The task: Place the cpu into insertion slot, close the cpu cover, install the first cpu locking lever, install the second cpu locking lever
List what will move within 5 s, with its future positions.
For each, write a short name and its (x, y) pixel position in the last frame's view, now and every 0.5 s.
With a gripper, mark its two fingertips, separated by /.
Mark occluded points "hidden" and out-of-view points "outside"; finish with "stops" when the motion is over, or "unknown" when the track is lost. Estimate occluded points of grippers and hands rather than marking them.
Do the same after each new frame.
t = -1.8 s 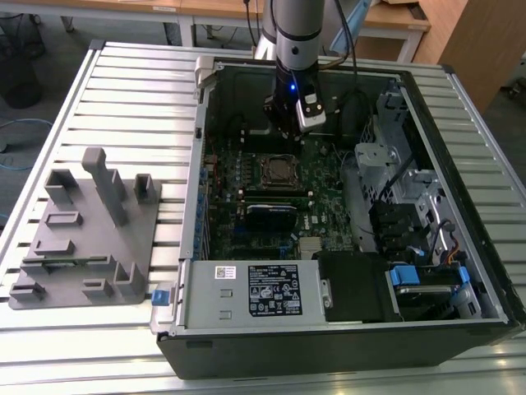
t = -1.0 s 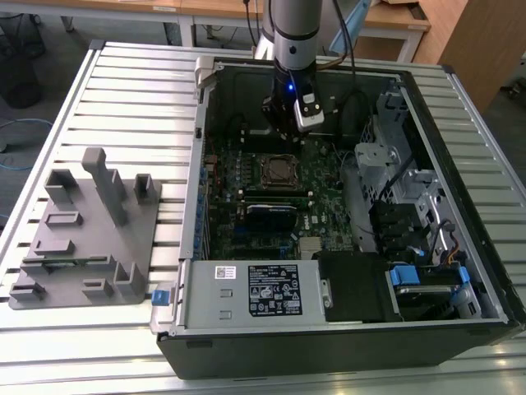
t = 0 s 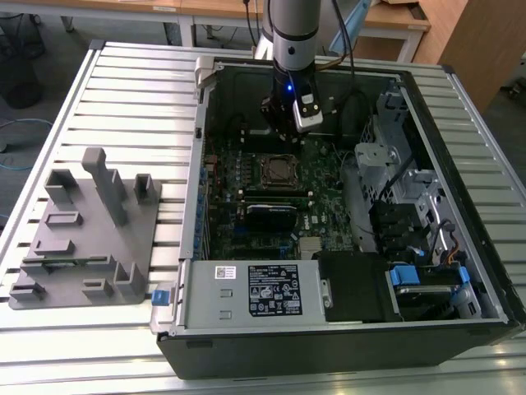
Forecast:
black robot gripper: (287, 152)/(291, 151) (286, 153)/(290, 151) (285, 153)/(289, 152) (285, 154)/(289, 153) (284, 155)/(288, 154) (284, 156)/(288, 154) (283, 157)/(287, 156) (281, 158)/(285, 157) stops

